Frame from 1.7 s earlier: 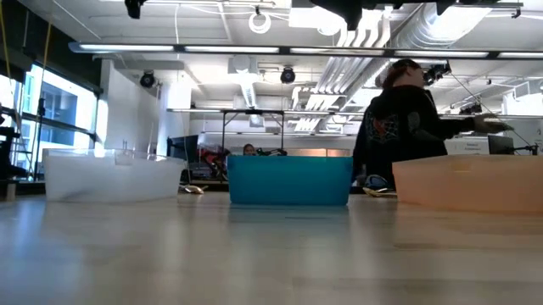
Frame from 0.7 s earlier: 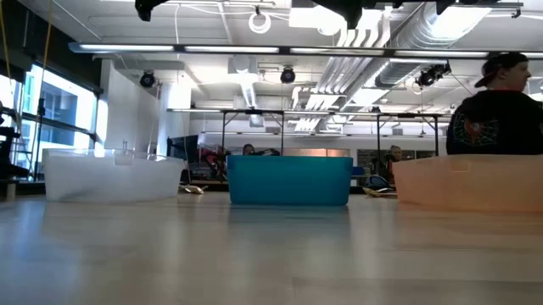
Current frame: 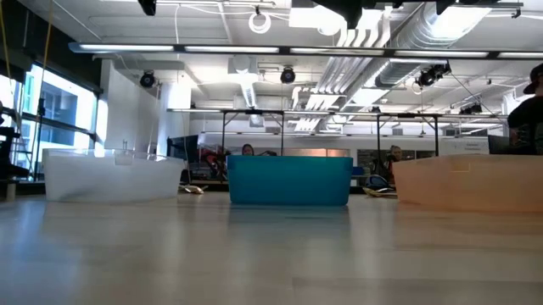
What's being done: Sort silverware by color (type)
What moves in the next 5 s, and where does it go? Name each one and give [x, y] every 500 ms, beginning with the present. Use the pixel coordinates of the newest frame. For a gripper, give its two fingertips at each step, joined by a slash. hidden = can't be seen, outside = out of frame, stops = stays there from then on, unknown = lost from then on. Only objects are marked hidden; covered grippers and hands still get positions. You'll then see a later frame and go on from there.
robot's right gripper: outside outside [315, 37]/[325, 55] [371, 122]/[390, 131] [395, 173]/[416, 176] [396, 187]/[417, 189] [392, 182]/[411, 186] [398, 186]/[418, 187] [404, 189]/[423, 188] [405, 197]/[423, 195] [411, 197]/[412, 197]

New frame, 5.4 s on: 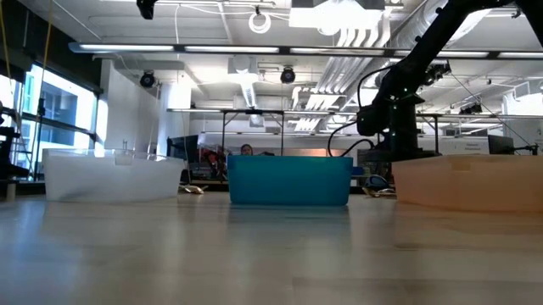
dark metal spoon: [389, 191] [373, 137] [356, 83] [339, 40] [332, 24] [320, 18] [285, 12] [253, 11] [249, 15] [249, 16] [238, 17]
robot's left gripper: outside outside outside outside outside outside outside outside outside outside [251, 0]/[251, 0]
robot's right gripper: [410, 194]/[411, 194] [402, 160]/[402, 160] [360, 86]/[360, 86] [327, 22]/[327, 22] [326, 18]/[326, 18] [323, 17]/[323, 17] [276, 1]/[276, 1] [245, 2]/[245, 2] [246, 6]/[246, 6] [247, 5]/[247, 5] [255, 1]/[255, 15]

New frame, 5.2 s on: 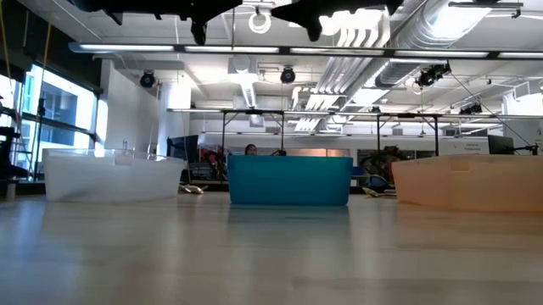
dark metal spoon: [233, 18] [201, 16] [195, 13] [189, 11] [187, 10] [168, 49] [144, 98] [127, 139] [116, 175] [114, 188] [109, 193]
robot's left gripper: outside [211, 0]/[211, 0] outside outside outside outside [158, 98]/[158, 98] [142, 149]/[142, 149] [133, 181]/[133, 181] [132, 193]/[133, 192] [133, 191]/[141, 190]
robot's right gripper: outside/[275, 12] [337, 9]/[336, 23] outside/[347, 6] outside/[343, 2] outside [344, 2]/[344, 2] [344, 7]/[344, 7] [344, 11]/[344, 11] [344, 12]/[344, 12] [345, 14]/[345, 14] [345, 18]/[345, 18]

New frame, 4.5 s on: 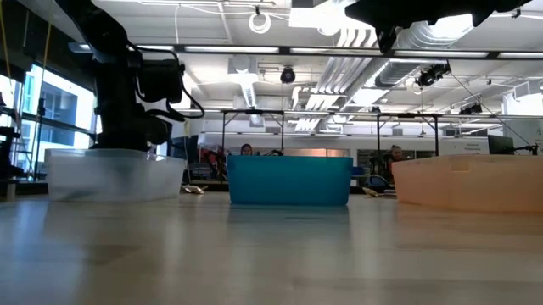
robot's left gripper: [132, 193]/[133, 192] [133, 191]/[141, 190] [138, 179]/[145, 177] [179, 94]/[184, 88] outside outside outside outside [204, 13]/[207, 2] [190, 86]/[198, 81] [162, 147]/[170, 147]

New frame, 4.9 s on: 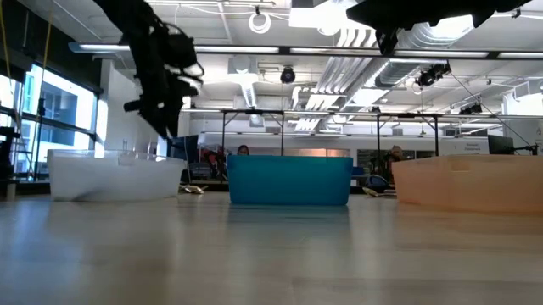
dark metal spoon: [184, 189] [184, 189] [184, 189] [183, 189] [178, 189] hidden [178, 137] [203, 84] [210, 16] [197, 1] [192, 0]
robot's left gripper: [165, 137]/[173, 136] [151, 177]/[159, 178] [150, 183]/[157, 184] [154, 186]/[158, 186] [158, 182]/[158, 182] [163, 171]/[163, 171] [170, 146]/[170, 146] [202, 89]/[202, 89] [214, 2]/[214, 2] outside outside
robot's right gripper: [346, 17]/[346, 17] [348, 25]/[348, 25] [348, 27]/[348, 27] [348, 27]/[348, 27] [348, 27]/[348, 27] [348, 27]/[348, 27] [348, 27]/[348, 27] [348, 27]/[348, 27] [348, 26]/[348, 26] outside outside

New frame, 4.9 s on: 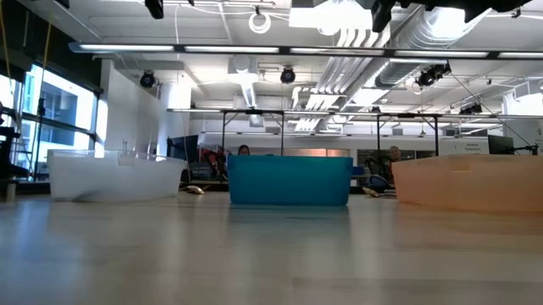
dark metal spoon: [192, 0] [193, 0] [194, 0] hidden hidden [187, 0] [187, 0] [180, 13] [148, 78] [130, 126] [125, 157]
robot's left gripper: outside outside outside outside outside outside outside outside [163, 65]/[163, 65] [140, 127]/[140, 127] [130, 155]/[130, 155]

